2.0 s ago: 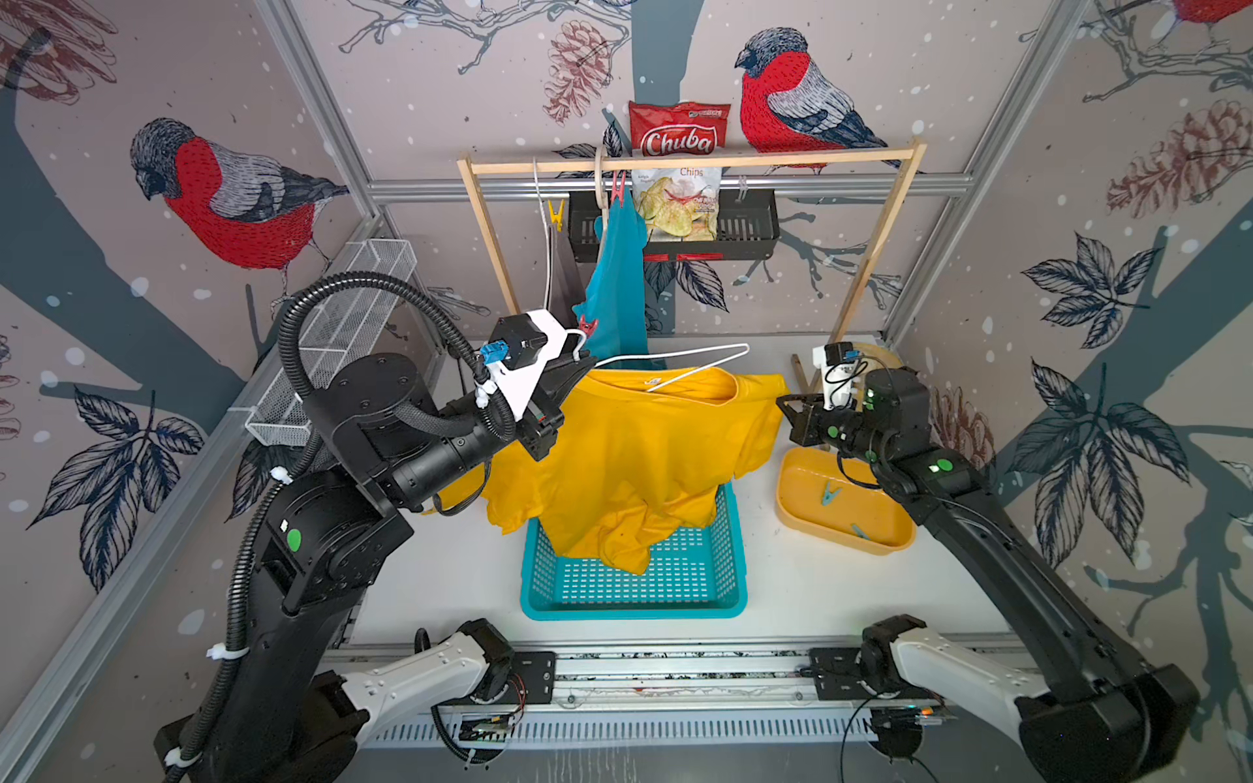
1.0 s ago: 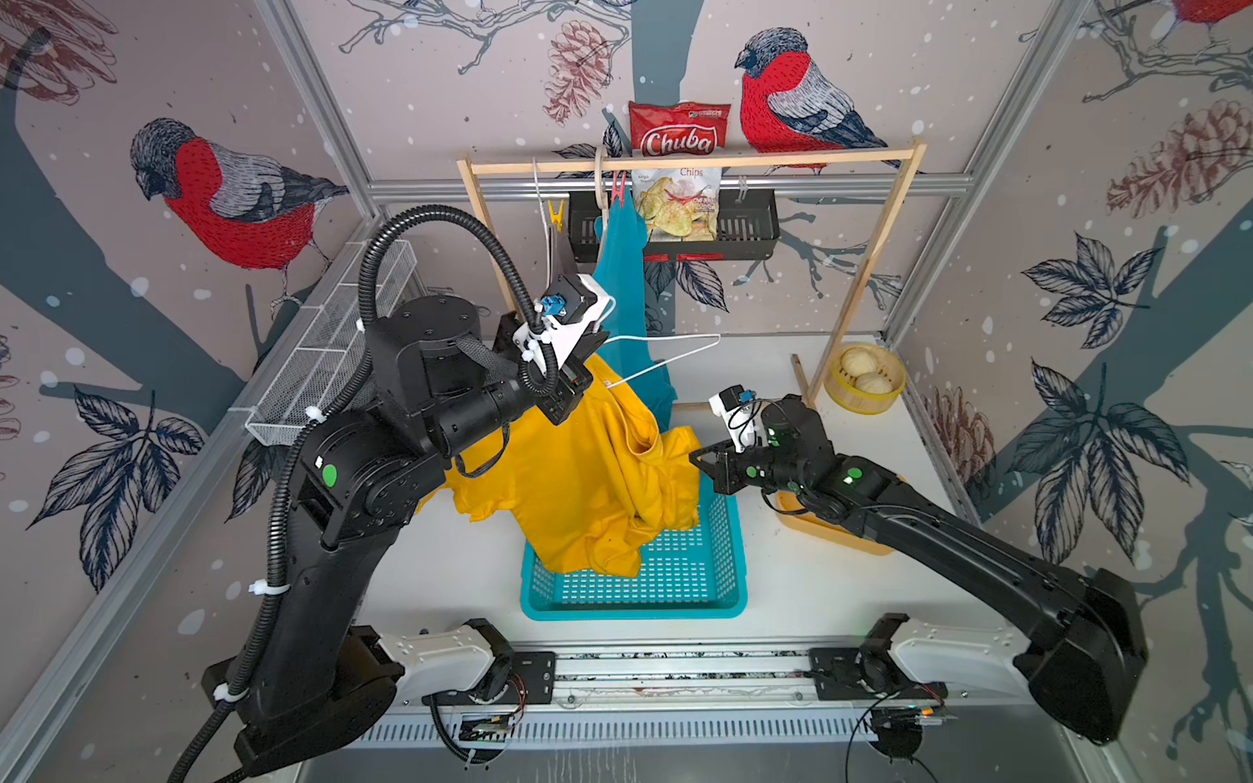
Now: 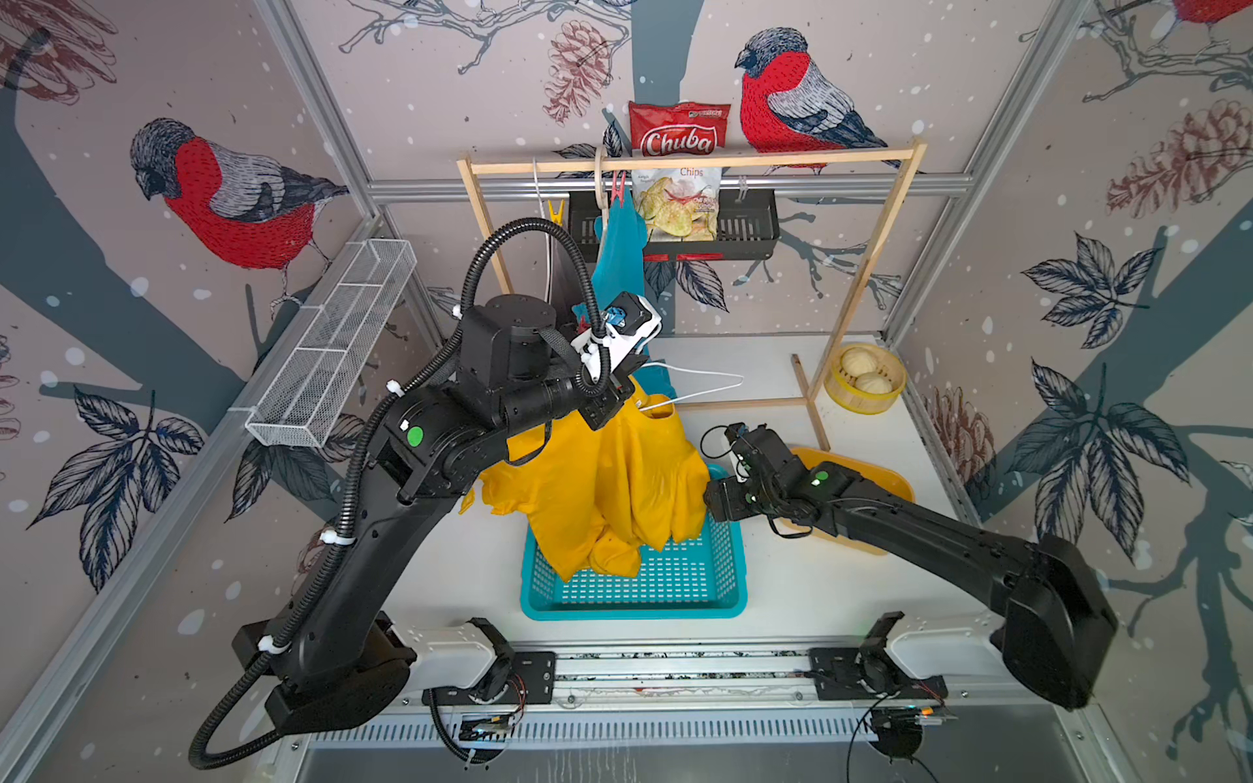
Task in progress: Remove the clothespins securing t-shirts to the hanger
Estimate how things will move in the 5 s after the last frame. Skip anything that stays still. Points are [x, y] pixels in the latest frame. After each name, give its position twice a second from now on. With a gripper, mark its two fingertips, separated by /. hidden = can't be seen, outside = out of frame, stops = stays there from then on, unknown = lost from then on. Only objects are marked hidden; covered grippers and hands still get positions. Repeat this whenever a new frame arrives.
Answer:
yellow t-shirt: [587, 482] [606, 477] [625, 480] [636, 489] [644, 491] [644, 491] [652, 489] [658, 478] [663, 473] [664, 475] [646, 474]
white wire hanger: [623, 390] [632, 385] [660, 395] [699, 419] [722, 437] [736, 446] [747, 451] [761, 456] [776, 463] [783, 466] [787, 462]
teal plastic basket: [634, 542] [672, 532] [687, 529] stops
robot's left gripper: [642, 355]/[644, 357] [647, 357]/[649, 359] [670, 355]/[672, 357] [724, 389]/[725, 391] [737, 402]/[738, 404] [733, 398]/[734, 400] [742, 396]/[752, 421] [621, 359]/[649, 385] [554, 407]/[590, 427] [603, 423]/[605, 424] [540, 407]/[542, 408]
robot's right gripper: [705, 499]/[744, 488] [751, 465]/[793, 465] [775, 416]/[818, 418] [773, 400]/[801, 382] [728, 417]/[743, 397] [728, 419]/[730, 416] [753, 434]/[754, 431] [770, 441]/[772, 437] [780, 446]/[781, 442] [784, 455]/[785, 451] [794, 452]/[795, 448]

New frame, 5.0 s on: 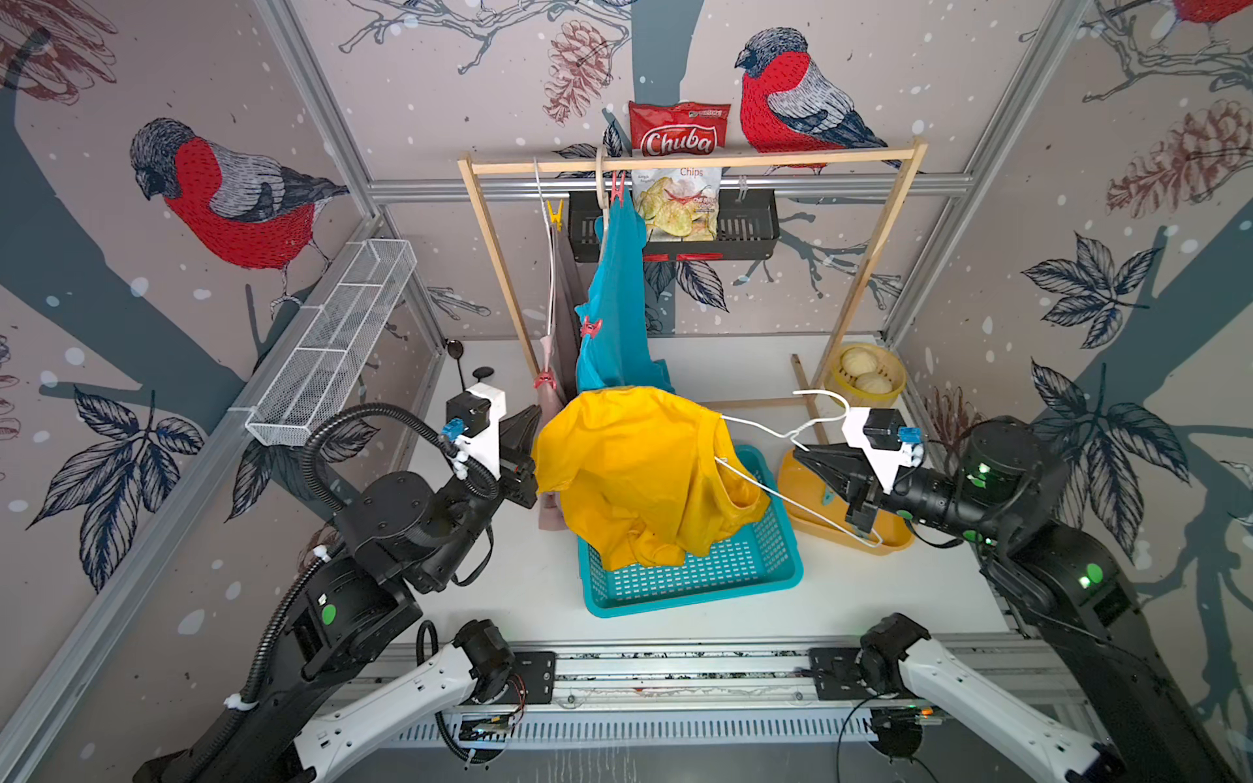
yellow t-shirt: [646, 474] [675, 484] [675, 493] [671, 497] [667, 502] [666, 507] [673, 517] stops
white wire hanger: [787, 462] [799, 462] [809, 491] [820, 489] [832, 486] [841, 474] [823, 437] [791, 423] [767, 415] [743, 411] [718, 407]
robot's left gripper: [540, 407]/[542, 409] [561, 408]/[572, 413] [605, 413]/[634, 433] [653, 439]/[659, 445] [605, 419]/[606, 420] [618, 431]/[620, 432] [665, 421]/[690, 448] [660, 421]/[685, 447] [714, 369]/[734, 393] [777, 374]/[782, 383] [740, 351]/[742, 353]
robot's right gripper: [794, 452]/[795, 448] [810, 459]/[812, 456] [818, 484]/[819, 480] [830, 490]/[831, 487] [855, 494]/[857, 490] [870, 476]/[872, 473] [843, 434]/[846, 432] [807, 421]/[809, 419] [775, 414]/[778, 412] [761, 419]/[763, 417] [793, 410]/[834, 380]

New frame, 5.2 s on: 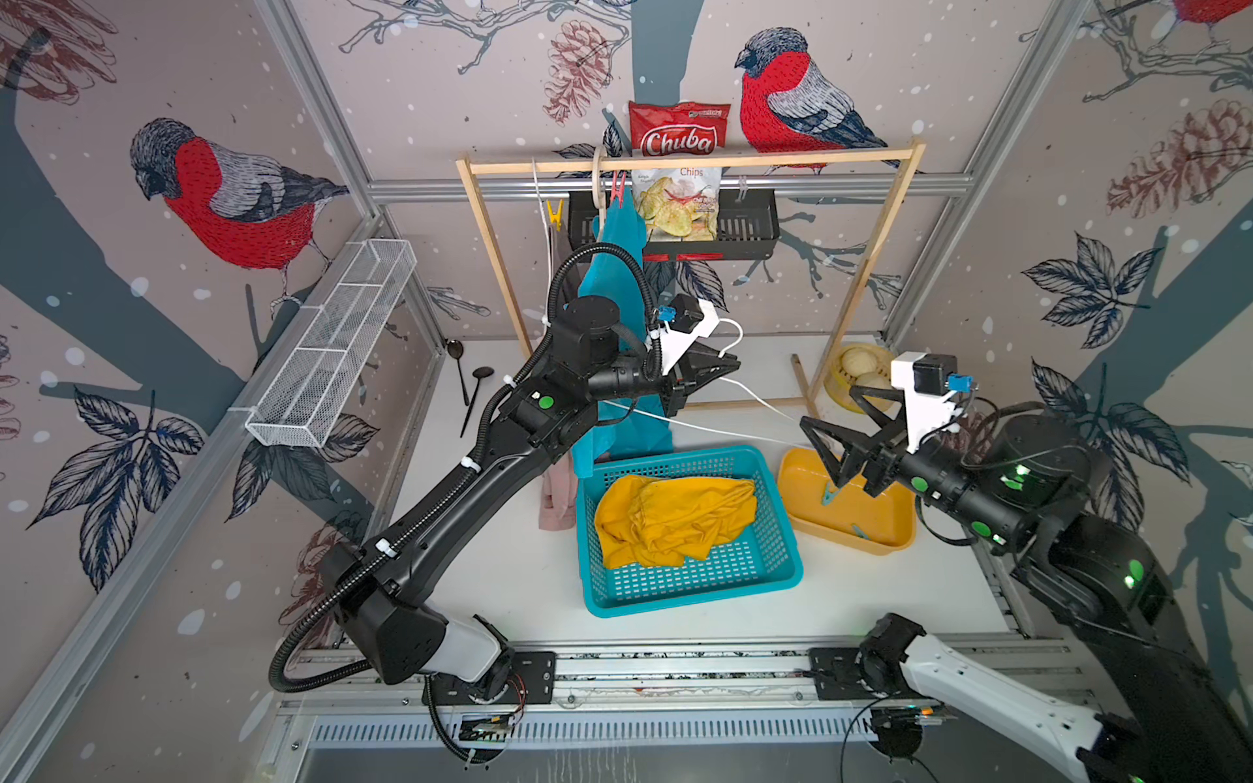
white wire hanger: [709, 405] [705, 419] [715, 420] [764, 395] [819, 334] [861, 251] [861, 249] [870, 242] [852, 246] [861, 254] [860, 255]
robot's left gripper: [736, 361]/[737, 363] [723, 379]/[723, 381] [725, 384]/[725, 386] [718, 350]/[731, 390] [673, 325]/[699, 364] [636, 335]/[667, 375] [627, 342]/[659, 380] [561, 349]/[602, 378] [548, 404]/[586, 425] [542, 424]/[580, 439] [543, 429]/[580, 444]
robot's right gripper: [800, 420]/[846, 390] [778, 460]/[806, 433] [781, 457]/[787, 451] [817, 465]/[819, 463] [856, 401]/[859, 400] [878, 318]/[881, 318] [861, 313]/[875, 314] [840, 296]/[887, 297] [687, 328]/[738, 319] [579, 340]/[630, 329] [567, 370]/[621, 357]

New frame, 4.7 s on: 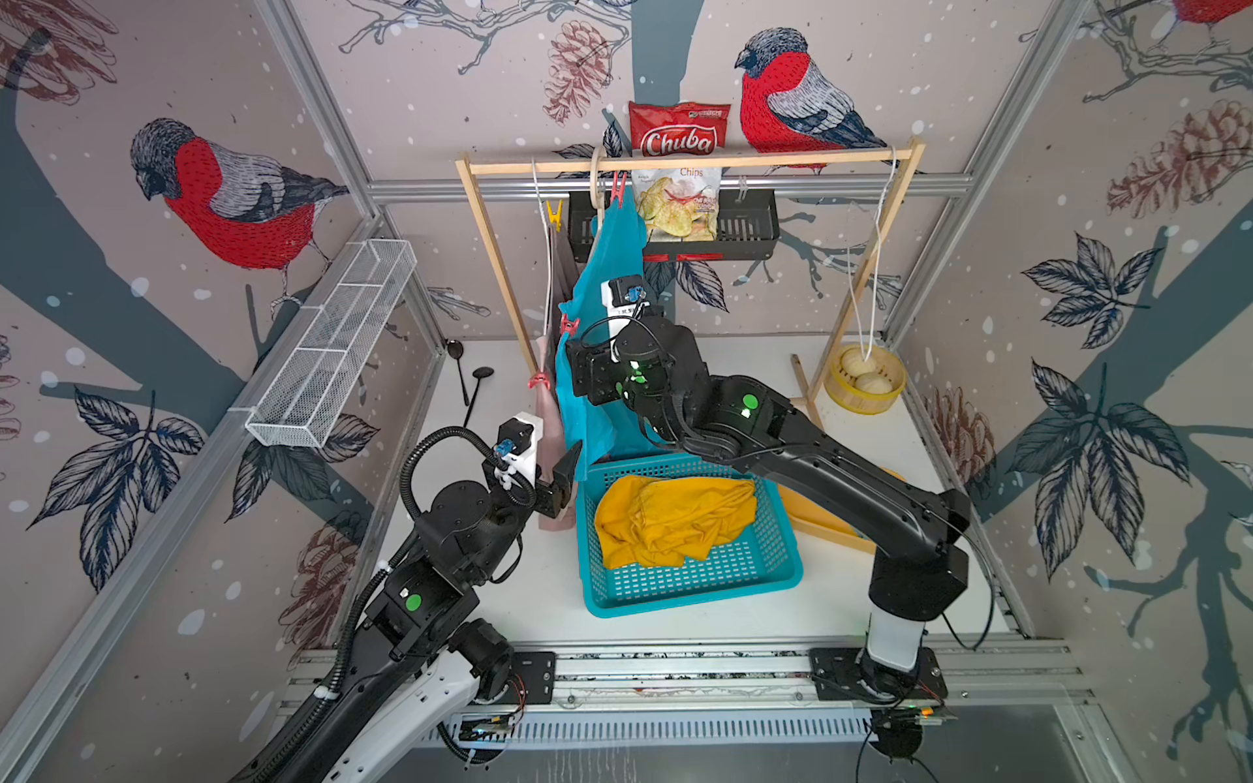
turquoise printed t-shirt: [613, 339] [622, 340] [636, 334] [650, 329] [664, 331] [677, 333] [679, 337] [705, 340] [764, 275] [722, 373] [698, 423]
cream plastic hanger: [597, 239] [608, 241] [633, 240] [658, 239] [665, 239] [671, 239] [668, 244] [700, 242] [823, 170] [737, 281] [686, 338]
red clothespin: [570, 325] [591, 327] [639, 328] [687, 329] [709, 324] [731, 320] [741, 317] [809, 323] [992, 306] [913, 369] [845, 400]
red clothespin: [619, 188] [620, 188] [626, 186] [632, 184] [630, 184] [628, 184] [617, 189] [635, 182] [715, 55] [629, 200] hidden
robot's left gripper: [542, 427]/[580, 442] [547, 430]/[583, 445] [544, 432]/[581, 447] [555, 431]/[591, 448] [556, 427]/[592, 443] [558, 408]/[595, 423] [562, 396]/[600, 411] [560, 359]/[601, 375] [535, 295]/[583, 316] [494, 307]/[545, 328] [573, 280]/[619, 307]
robot's right gripper: [566, 346]/[617, 335] [559, 369]/[619, 356] [609, 339]/[639, 337] [680, 330]/[685, 330] [684, 306]/[690, 305] [745, 313]/[751, 311] [721, 323]/[726, 320] [780, 335]/[785, 331] [893, 290]/[899, 285] [831, 378]/[835, 372] [790, 414]/[793, 409]

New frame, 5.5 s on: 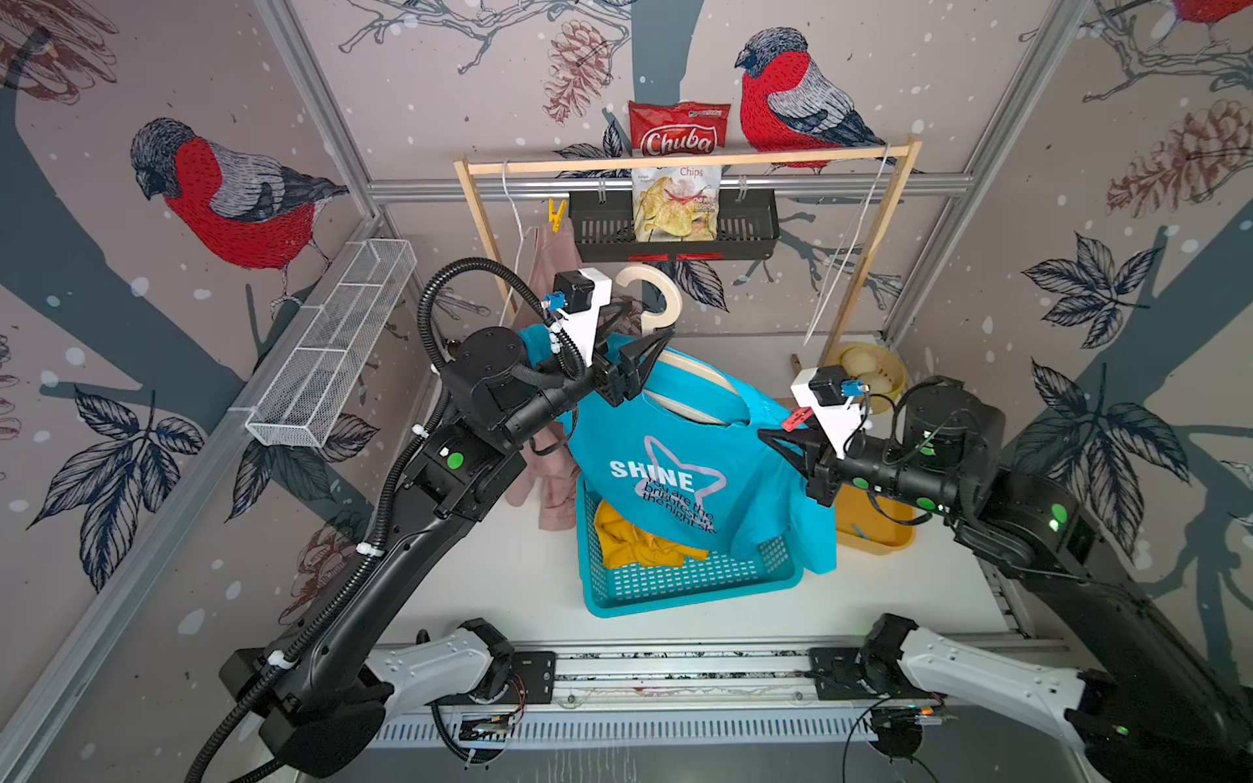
turquoise printed t-shirt: [685, 450] [683, 450] [676, 449] [665, 447] [659, 449] stops
cream plastic hanger: [658, 368] [658, 369] [651, 369] [637, 370] [631, 373] [626, 376] stops
red clothespin: [797, 417] [794, 412] [788, 410] [778, 411] [772, 411] [772, 408] [782, 399] [793, 391] hidden hidden hidden
robot's left gripper: [632, 304]/[668, 330] [654, 321]/[667, 330] [656, 326]/[662, 330] [630, 333]/[635, 337] [630, 340]/[634, 344] [626, 339]/[631, 343] [626, 340]/[631, 345] [623, 340]/[628, 344] stops
robot's right gripper: [760, 433]/[762, 429] [751, 433]/[754, 429] [761, 427]/[801, 383] [787, 426]/[822, 372] [769, 408]/[784, 385] [771, 401]/[775, 391] [766, 398]/[767, 396] [790, 384]/[791, 382] [839, 355]/[842, 355] [870, 421]/[873, 422] [858, 421]/[892, 430]

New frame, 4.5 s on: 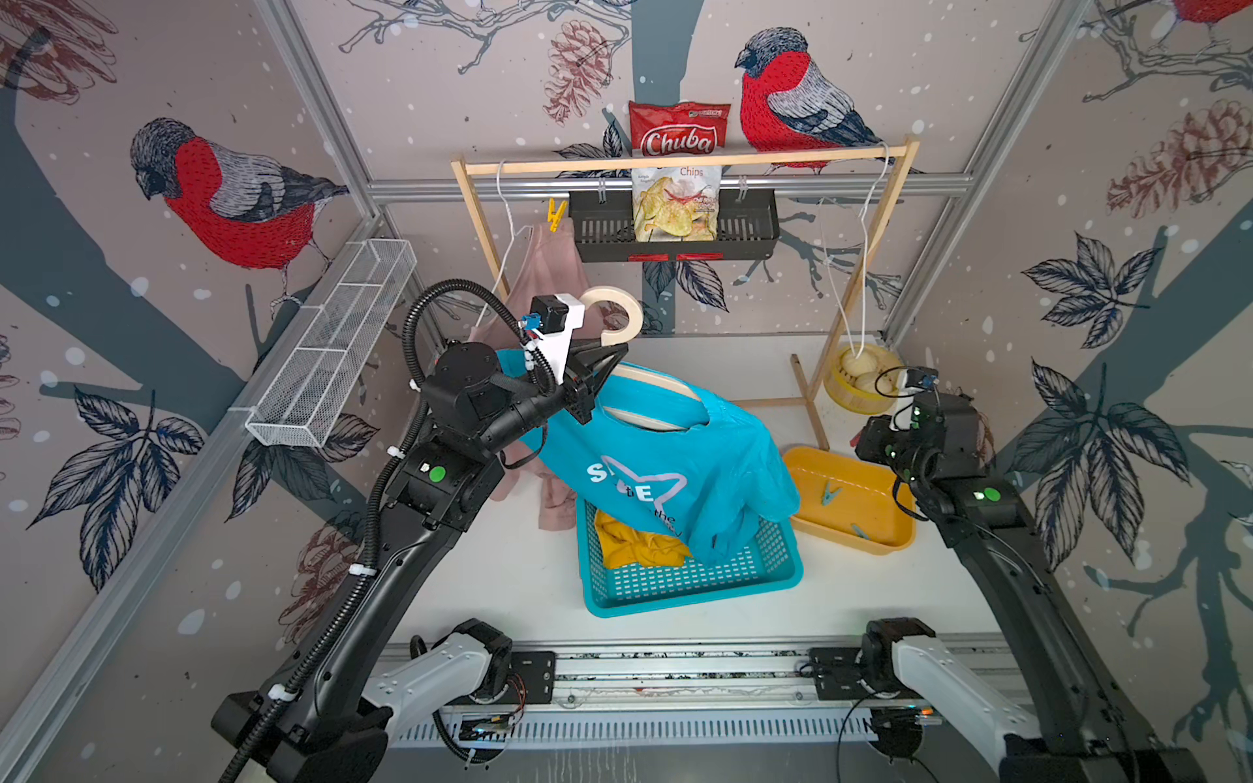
turquoise printed t-shirt: [656, 456] [655, 456] [661, 456] [694, 454] [717, 459] [722, 460] [733, 461] [738, 470] [732, 489] stops
cream plastic hanger: [621, 380] [619, 380] [628, 378] [682, 379] [715, 389] [722, 402] [735, 403] [741, 409] [732, 429] stops
red clothespin: hidden hidden hidden [603, 341] [636, 341] [636, 348] [654, 349] [663, 360] [646, 390] [646, 401] [645, 401]
robot's left gripper: [617, 340]/[622, 344] [615, 340]/[621, 344] [615, 336]/[621, 340] [687, 336]/[694, 341] [730, 345]/[737, 350] [730, 362]/[736, 367] [690, 345]/[718, 380] [594, 322]/[625, 364] [642, 366]/[654, 410] [655, 382]/[658, 402] [653, 385]/[653, 388]
robot's right gripper: [870, 421]/[873, 422] [858, 421]/[892, 430] [827, 402]/[856, 398] [824, 368]/[855, 336] [748, 391]/[776, 355] [737, 397]/[738, 394] [744, 394]/[746, 389] [758, 414]/[760, 409] [749, 434]/[750, 429] stops

